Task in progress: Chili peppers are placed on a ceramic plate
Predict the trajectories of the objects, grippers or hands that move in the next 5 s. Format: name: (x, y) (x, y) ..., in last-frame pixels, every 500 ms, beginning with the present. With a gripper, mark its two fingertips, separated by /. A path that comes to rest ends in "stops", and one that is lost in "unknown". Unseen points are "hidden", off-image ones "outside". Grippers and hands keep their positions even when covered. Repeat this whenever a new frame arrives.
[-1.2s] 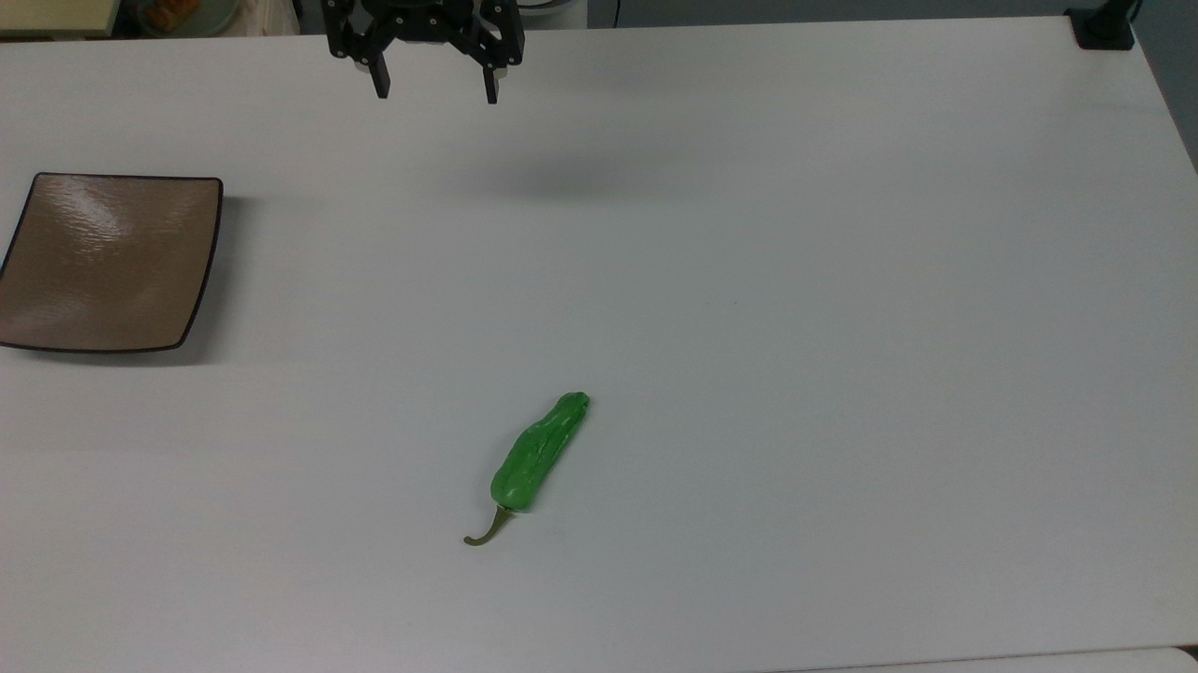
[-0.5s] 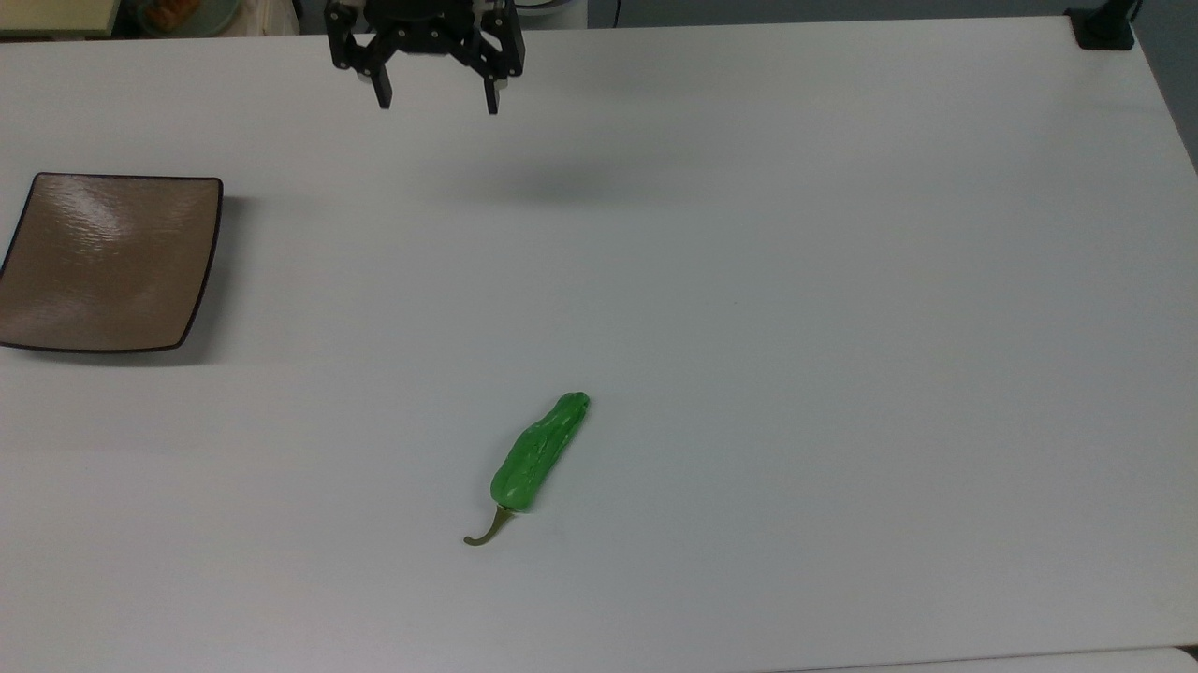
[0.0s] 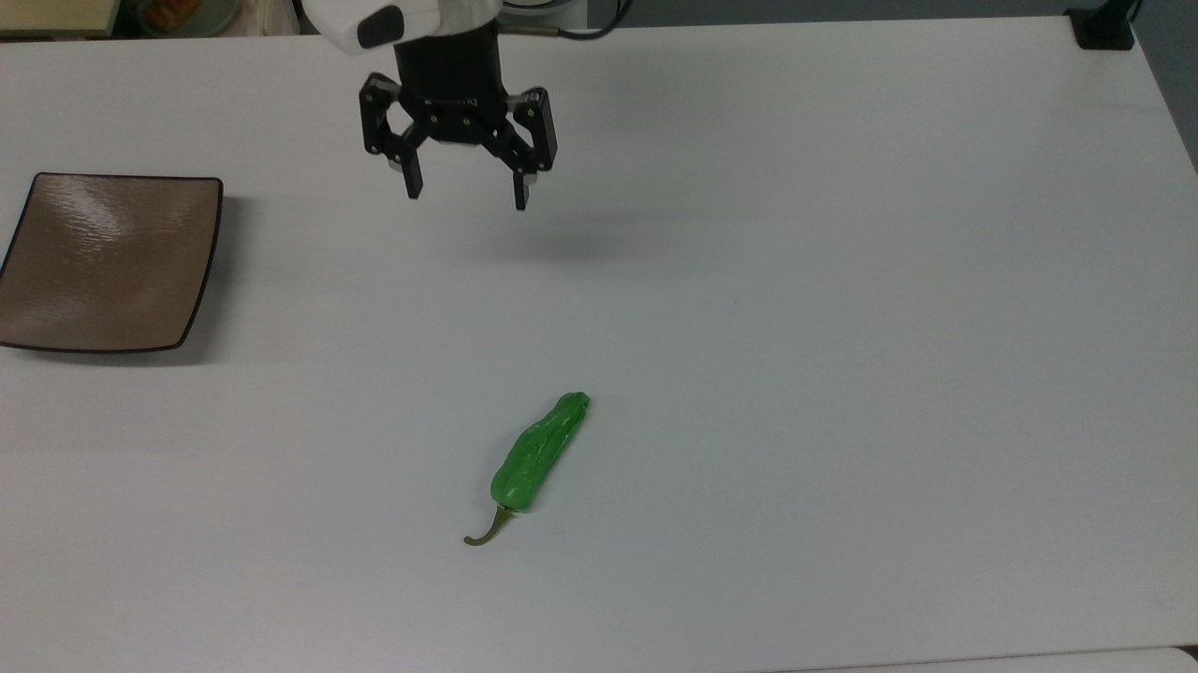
green chili pepper: (535, 458) (535, 458) (535, 458) (535, 458) (536, 458) (541, 464) (534, 474) (480, 455) (353, 392) (221, 343) (153, 293)
gripper: (418, 191)/(515, 201) (479, 286)/(569, 305) (513, 371)/(589, 408) (537, 419)/(606, 462) (527, 427)/(595, 470) (538, 453)/(583, 481) (544, 464)/(569, 479) (492, 457)/(520, 472) (350, 362)/(383, 372) (211, 320)/(246, 329) (149, 267)/(185, 274)

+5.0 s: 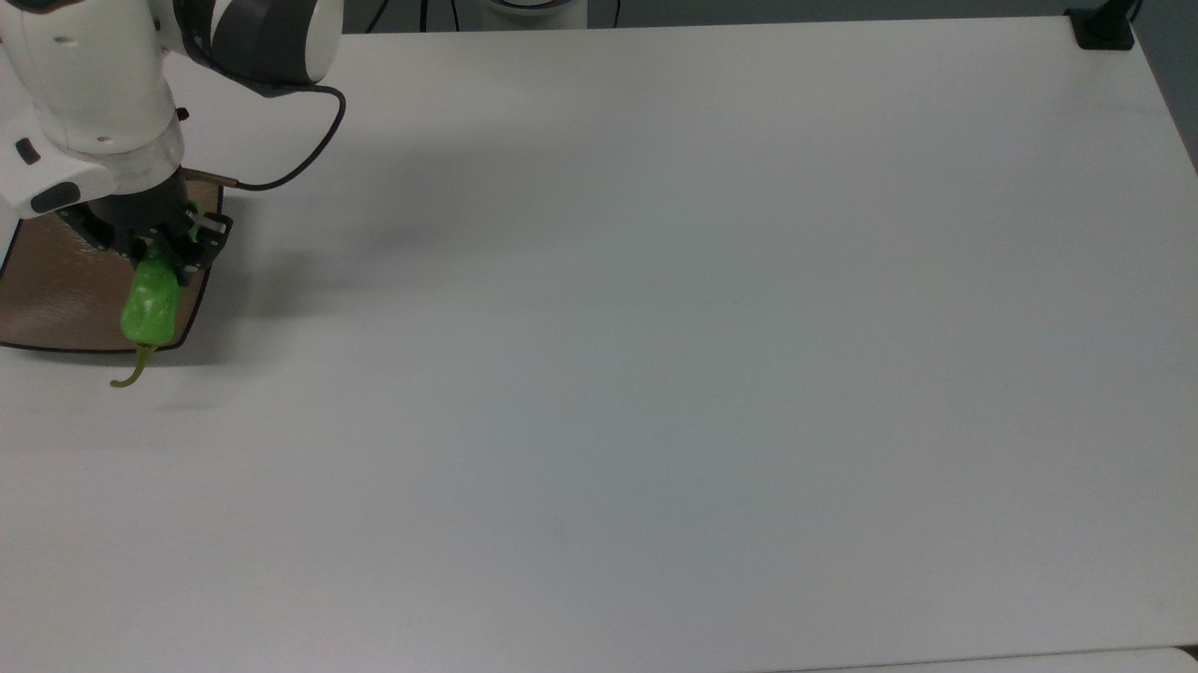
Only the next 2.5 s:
green chili pepper: (153, 293) (143, 279) (121, 267) stops
gripper: (148, 269)/(184, 276) (96, 216)/(176, 233) (87, 197)/(184, 217) (163, 151)/(261, 164) (279, 95)/(381, 95) (371, 96)/(472, 90)

